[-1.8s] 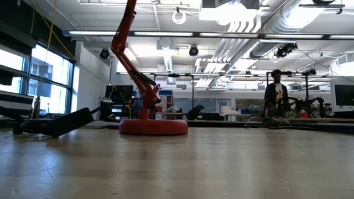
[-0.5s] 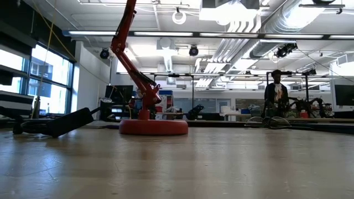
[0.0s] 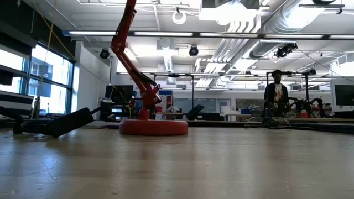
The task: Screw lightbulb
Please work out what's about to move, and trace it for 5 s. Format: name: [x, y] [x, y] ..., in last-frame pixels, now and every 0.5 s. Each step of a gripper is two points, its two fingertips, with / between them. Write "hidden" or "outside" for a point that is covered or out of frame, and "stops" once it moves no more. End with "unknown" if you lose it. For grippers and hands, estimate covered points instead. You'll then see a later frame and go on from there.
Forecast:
black robot gripper: outside outside outside outside [146, 32]/[148, 29] [178, 66]/[180, 64] [188, 72]/[190, 70] [199, 67]/[201, 65] [207, 82]/[210, 80] [213, 96]/[216, 94] [207, 106]/[209, 104]

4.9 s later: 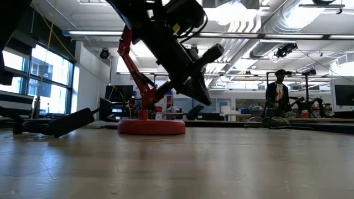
red desk lamp: [144, 87] [139, 88] [130, 89] [126, 90] [126, 90] [118, 90] [109, 90] stops
black power adapter with cord: [69, 123] [58, 121] [48, 119] [45, 118] [45, 118] [36, 115] [25, 111] [22, 112] stops
black robot gripper: [209, 106]/[211, 103] [201, 110]/[203, 108] [189, 116]/[192, 114] [191, 116]/[194, 114] [196, 112]/[199, 111] [175, 113]/[178, 111] [149, 114]/[152, 113] [163, 88]/[168, 87] [122, 36]/[127, 34] outside outside

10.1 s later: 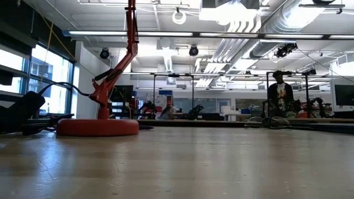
black robot gripper: outside outside outside outside outside outside outside outside outside [34, 68]/[38, 66] [56, 96]/[59, 95]

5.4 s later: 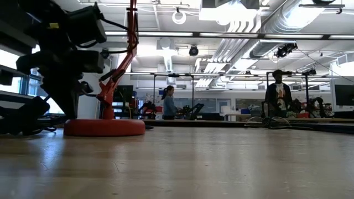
red desk lamp: [112, 90] [112, 90] [115, 90] [142, 91] [164, 90] [177, 88] [177, 88] [177, 88] [176, 89] [173, 90] [169, 91]
black power adapter with cord: [27, 116] [26, 115] [23, 119] [46, 122] [76, 123] [97, 123] [97, 123] [97, 123] [95, 123] [89, 123] [84, 122]
black robot gripper: [72, 119]/[76, 118] [69, 119]/[72, 118] [63, 133]/[67, 132] [105, 125]/[108, 124] [131, 132]/[134, 131] [127, 125]/[131, 124] [177, 76]/[181, 74] [217, 70]/[220, 68] [201, 100]/[205, 99] [197, 100]/[201, 99] [199, 94]/[202, 93]

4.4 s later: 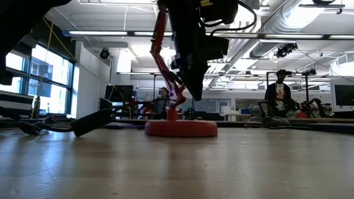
red desk lamp: [174, 90] [170, 91] [167, 91] [168, 91] [169, 91] [169, 91] [165, 91] stops
black power adapter with cord: [90, 123] [85, 122] [82, 122] stops
black robot gripper: [197, 101]/[201, 100] [199, 95]/[202, 94] [198, 90]/[201, 89] [193, 87]/[197, 86] [189, 83]/[192, 82] [186, 95]/[190, 95] [178, 95]/[181, 95] [212, 61]/[216, 59] outside outside outside

